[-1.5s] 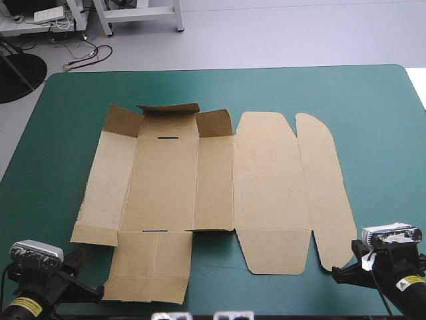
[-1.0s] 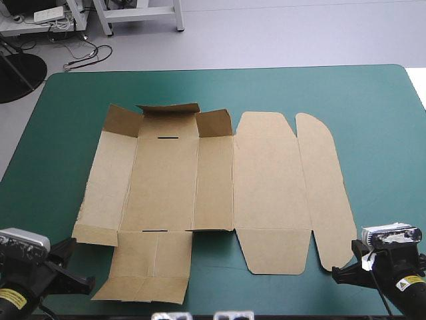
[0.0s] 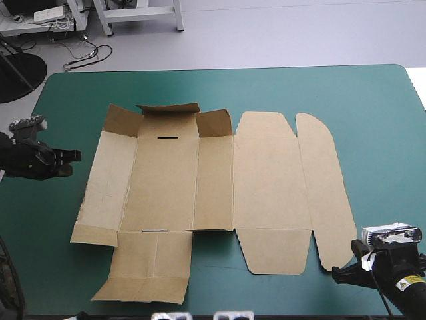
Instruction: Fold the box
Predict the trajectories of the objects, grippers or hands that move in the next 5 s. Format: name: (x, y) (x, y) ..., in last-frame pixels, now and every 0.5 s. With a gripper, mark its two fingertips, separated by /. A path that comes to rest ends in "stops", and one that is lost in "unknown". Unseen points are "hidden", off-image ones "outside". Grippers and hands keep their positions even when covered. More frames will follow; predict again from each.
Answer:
brown cardboard box: (213, 193) (213, 193) (213, 193) (214, 193) (216, 193) (211, 198) (206, 198) (233, 213) stops
left gripper: (71, 167)/(71, 173) (81, 178)/(71, 185) (90, 189)/(71, 198) (112, 194)/(96, 200) (120, 194)/(115, 197) (119, 166)/(115, 167) (139, 127)/(136, 123) (194, 129)/(192, 124) (207, 135)/(206, 131) (208, 142)/(208, 137) (208, 142)/(208, 137)
right gripper: (353, 243)/(356, 241) (353, 243)/(356, 241) (353, 243)/(356, 241) (353, 243)/(356, 241) (353, 243)/(356, 241) (353, 243)/(356, 241) (353, 243)/(356, 240) (355, 235)/(359, 232) (364, 206)/(368, 202) (349, 113)/(351, 108) (333, 131)/(334, 127)

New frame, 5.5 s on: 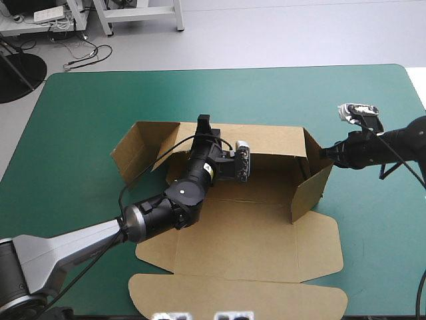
brown cardboard box: (234, 215) (233, 215) (232, 215) (233, 214) (233, 213) (234, 214) (235, 214) (235, 214) (232, 225) (232, 215) (231, 214)
left gripper: (208, 142)/(208, 137) (208, 142)/(208, 137) (209, 141)/(209, 137) (210, 140)/(210, 136) (212, 144)/(212, 136) (218, 155)/(219, 138) (224, 166)/(226, 140) (211, 128)/(159, 124) (58, 82)/(25, 84) (57, 135)/(30, 135) (60, 145)/(37, 146)
right gripper: (320, 155)/(322, 151) (310, 171)/(311, 165) (302, 179)/(308, 171) (296, 174)/(307, 165) (294, 164)/(301, 160) (294, 162)/(301, 159) (294, 161)/(301, 158) (294, 161)/(301, 158) (294, 165)/(300, 163) (283, 143)/(289, 142) (282, 145)/(288, 144)

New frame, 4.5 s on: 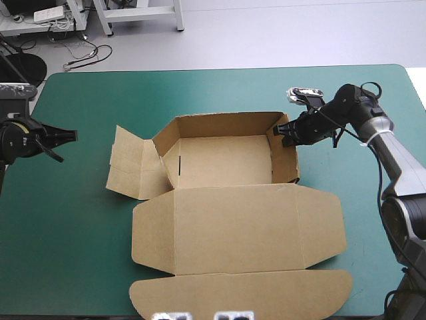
brown cardboard box: (232, 215) (231, 214) (230, 214) (229, 213) (223, 208) (216, 177) (223, 169) (219, 145) (203, 146) (200, 156) (207, 159)
left gripper: (57, 137)/(30, 137) (60, 146)/(38, 147) (63, 154)/(45, 157) (67, 163)/(53, 167) (67, 161)/(66, 165) (81, 136)/(81, 141) (84, 113)/(85, 117) (74, 109)/(75, 113) (55, 117)/(56, 121) (69, 115)/(70, 120) (103, 108)/(104, 113)
right gripper: (283, 143)/(289, 141) (282, 145)/(288, 144) (281, 148)/(287, 146) (280, 151)/(286, 149) (274, 137)/(280, 136) (282, 107)/(288, 105) (292, 102)/(298, 100) (301, 81)/(307, 79) (289, 76)/(295, 75) (277, 82)/(283, 80) (272, 85)/(278, 84)

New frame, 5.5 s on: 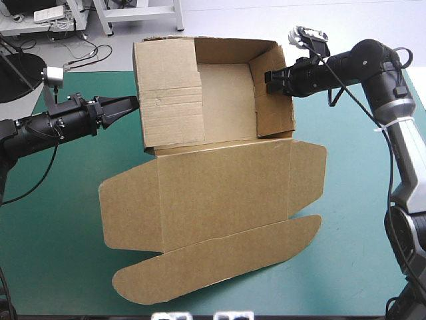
brown cardboard box: (213, 163) (218, 165) (220, 168) (220, 168) (218, 173) (209, 179) (204, 187) (207, 199) (209, 211) (211, 219) (211, 218)
left gripper: (138, 100)/(138, 105) (138, 103)/(139, 109) (152, 110)/(153, 115) (155, 115)/(156, 121) (153, 126)/(153, 131) (143, 136)/(143, 141) (138, 140)/(137, 146) (150, 152)/(147, 156) (162, 164)/(156, 166) (171, 170)/(161, 172) (155, 140)/(145, 145)
right gripper: (267, 89)/(273, 87) (270, 90)/(276, 89) (268, 90)/(274, 89) (268, 92)/(274, 91) (260, 98)/(266, 97) (252, 105)/(258, 104) (249, 114)/(255, 113) (253, 133)/(259, 132) (256, 152)/(263, 151) (260, 159)/(268, 158) (263, 147)/(273, 145)

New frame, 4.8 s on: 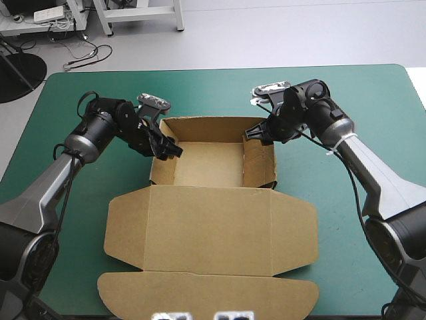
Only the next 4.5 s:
brown cardboard box: (211, 218) (211, 218) (223, 217) (285, 205) (360, 193) (365, 195) stops
left gripper: (173, 153)/(160, 157) (125, 118)/(120, 124) (83, 127)/(83, 134) (59, 185)/(58, 191) (49, 207)/(47, 212) (49, 206)/(47, 211) (59, 209)/(58, 215) (74, 216)/(73, 222) (89, 225)/(88, 231) (97, 246)/(97, 251)
right gripper: (262, 143)/(274, 141) (264, 153)/(272, 152) (272, 158)/(278, 156) (340, 149)/(346, 148) outside outside outside outside (375, 167)/(406, 161) (367, 220)/(381, 216)

